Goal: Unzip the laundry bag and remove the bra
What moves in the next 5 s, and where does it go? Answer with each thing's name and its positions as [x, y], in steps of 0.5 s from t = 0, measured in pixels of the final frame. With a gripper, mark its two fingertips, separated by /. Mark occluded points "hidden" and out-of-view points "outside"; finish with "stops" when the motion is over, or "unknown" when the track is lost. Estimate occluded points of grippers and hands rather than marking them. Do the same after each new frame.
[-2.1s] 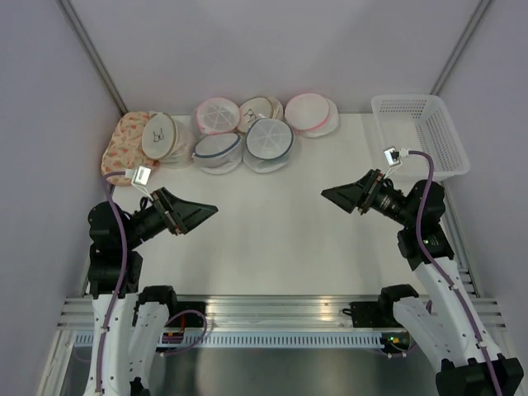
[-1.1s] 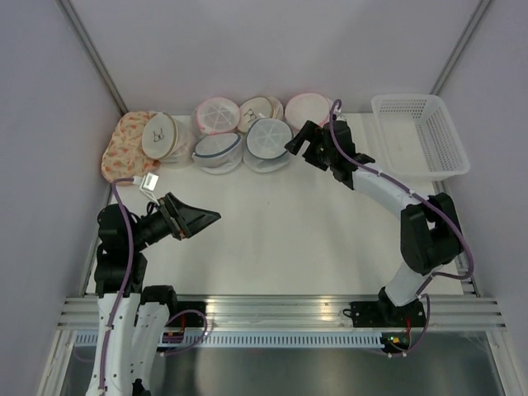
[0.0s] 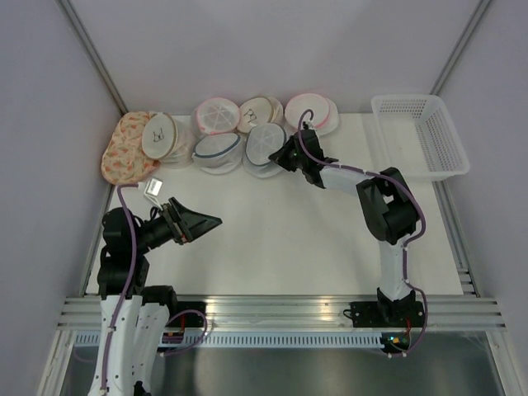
white mesh laundry bag with blue zipper: [266, 150] [272, 204] [287, 219] [287, 220] [287, 223] [284, 221] [255, 211] [250, 218] [257, 219] stops
robot's left gripper: [212, 221]/[220, 218] [212, 222]/[222, 217] [237, 226]/[253, 225] [238, 215]/[259, 217] [254, 224]/[270, 227] [271, 229]/[271, 229] [252, 214]/[252, 214] [246, 220]/[246, 220] [253, 217]/[253, 217] [254, 215]/[254, 215] [252, 221]/[252, 221]
robot's right gripper: [272, 157]/[272, 157] [295, 210]/[295, 210] [305, 216]/[305, 216] [304, 217]/[304, 217] [302, 219]/[302, 219] [304, 218]/[304, 218] [311, 193]/[339, 188] [296, 219]/[312, 217] [272, 236]/[282, 234] [263, 231]/[266, 231] [275, 236]/[275, 236]

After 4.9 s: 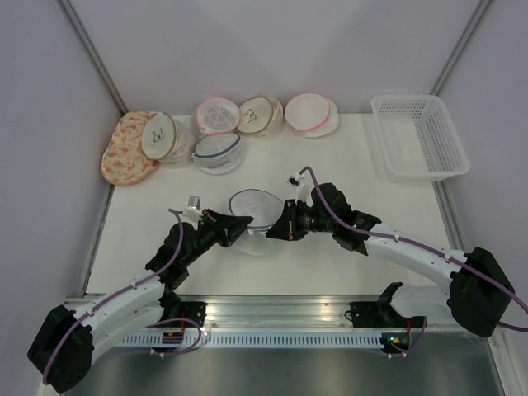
white mesh laundry bag with blue zipper: [257, 222] [269, 216] [282, 209] [280, 221] [277, 233] [274, 241] [266, 244] [273, 232] [287, 218] [287, 229] [279, 234]
robot's left gripper: [252, 218]/[252, 218] [256, 227]/[256, 227] [279, 206]/[283, 204] [240, 225]/[252, 217] [246, 246]/[255, 233] [266, 245]/[268, 243] [261, 240]/[261, 240] [267, 231]/[267, 231] [258, 216]/[275, 210] [248, 231]/[262, 222] [271, 231]/[282, 227]
robot's right gripper: [268, 233]/[268, 233] [300, 236]/[300, 236] [311, 227]/[311, 227] [294, 234]/[294, 234] [274, 254]/[274, 254] [267, 264]/[267, 264] [289, 256]/[289, 256] [303, 235]/[303, 235] [304, 230]/[304, 230] [282, 250]/[282, 250] [278, 251]/[278, 251]

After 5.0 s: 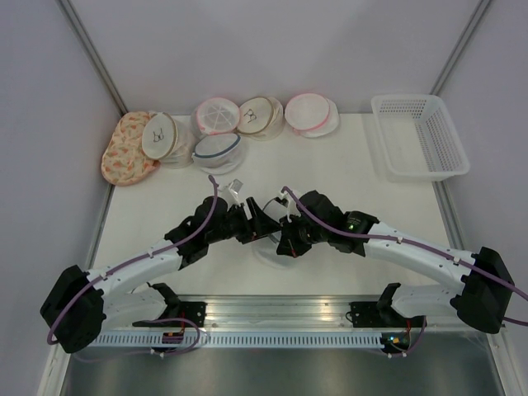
white mesh laundry bag with blue zipper: [280, 234] [277, 236] [269, 230] [275, 219] [278, 215] [277, 225] [276, 230] [273, 231] [272, 233] [276, 236] [278, 235]
robot's left gripper: [270, 232]/[282, 226] [272, 230]/[272, 230] [258, 225]/[258, 225] [266, 223]/[266, 223] [245, 215]/[256, 211] [247, 234]/[257, 227] [258, 231]/[267, 223] [267, 229]/[267, 229] [257, 233]/[263, 229] [239, 232]/[246, 225] [256, 206]/[267, 201]
robot's right gripper: [278, 251]/[278, 251] [279, 253]/[279, 253] [303, 249]/[303, 249] [312, 218]/[312, 218] [308, 221]/[308, 221] [285, 243]/[285, 243] [280, 253]/[280, 253] [285, 253]/[285, 253] [304, 250]/[304, 250] [321, 246]/[321, 246] [322, 245]/[322, 245]

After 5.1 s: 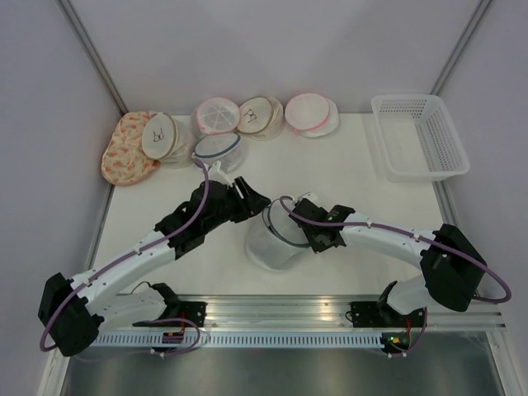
white mesh laundry bag with blue zipper: [278, 235] [278, 235] [280, 236] [280, 238] [279, 240] [284, 239] [292, 238] [296, 243] [295, 247] [288, 251] [285, 252]
black bra: hidden hidden [282, 234] [282, 236] [282, 237] [282, 235] [281, 234] [279, 238] [276, 241] [270, 245] [269, 248]
robot's left gripper: [257, 204]/[269, 200] [255, 217]/[267, 215] [265, 224]/[265, 224] [260, 229]/[260, 229] [263, 226]/[263, 226] [263, 227]/[263, 227] [259, 230]/[259, 230] [257, 235]/[257, 235] stops
robot's right gripper: [321, 245]/[321, 245] [321, 243]/[321, 243] [322, 239]/[326, 238] [290, 226]/[313, 216] [279, 228]/[279, 228] [276, 217]/[276, 217] [331, 196]/[331, 196] [299, 216]/[305, 215] [283, 241]/[294, 237] [275, 251]/[275, 251] [262, 239]/[262, 239]

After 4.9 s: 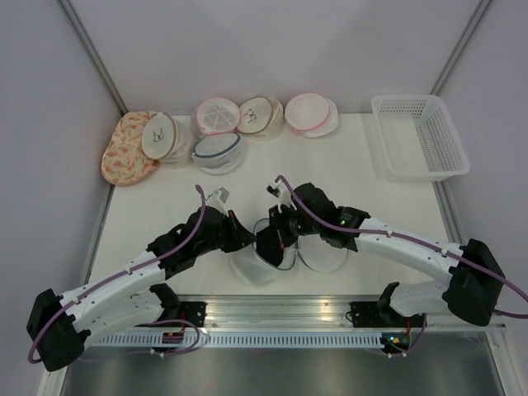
black bra: [269, 248] [269, 248] [267, 250] [266, 250] [277, 233] [326, 159] [384, 116] [411, 114] [412, 133] [413, 148] [413, 148]
robot's right gripper: [262, 242]/[262, 242] [264, 234]/[282, 225] [267, 253]/[284, 244] [268, 254]/[268, 254] [286, 221]/[286, 221] [357, 121]/[357, 121] [427, 76]/[427, 76] [428, 111]/[428, 111] [418, 109]/[439, 124] [350, 187]/[373, 195] [326, 245]/[346, 253]

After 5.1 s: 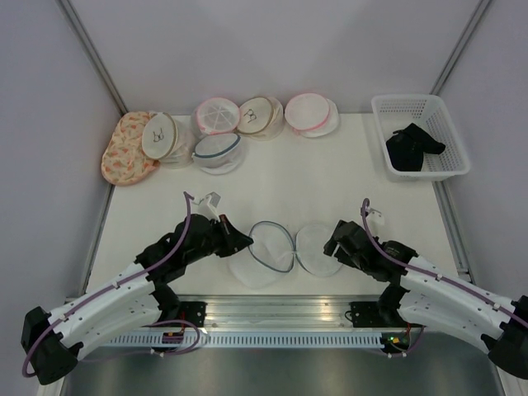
white mesh laundry bag with blue zipper: [285, 254] [284, 254] [278, 253] [267, 255] [259, 260] [257, 266] [259, 267] [262, 263] [226, 233] [169, 239] [141, 249]
robot's left gripper: [252, 239]/[252, 239] [251, 240]/[251, 240] [251, 241]/[251, 241] [251, 241]/[251, 241] [243, 240]/[253, 236] [246, 241]/[257, 236] [266, 246]/[266, 246] [266, 239]/[266, 239] [226, 202]/[226, 202] [128, 219]/[128, 219] [106, 251]/[106, 251]
robot's right gripper: [326, 246]/[346, 255] [323, 259]/[340, 269] [330, 255]/[330, 255] [293, 221]/[293, 221] [254, 267]/[254, 267] [248, 273]/[248, 273] [250, 271]/[250, 271] [292, 248]/[316, 238] [304, 249]/[329, 243] [307, 251]/[333, 243] [303, 263]/[328, 251]

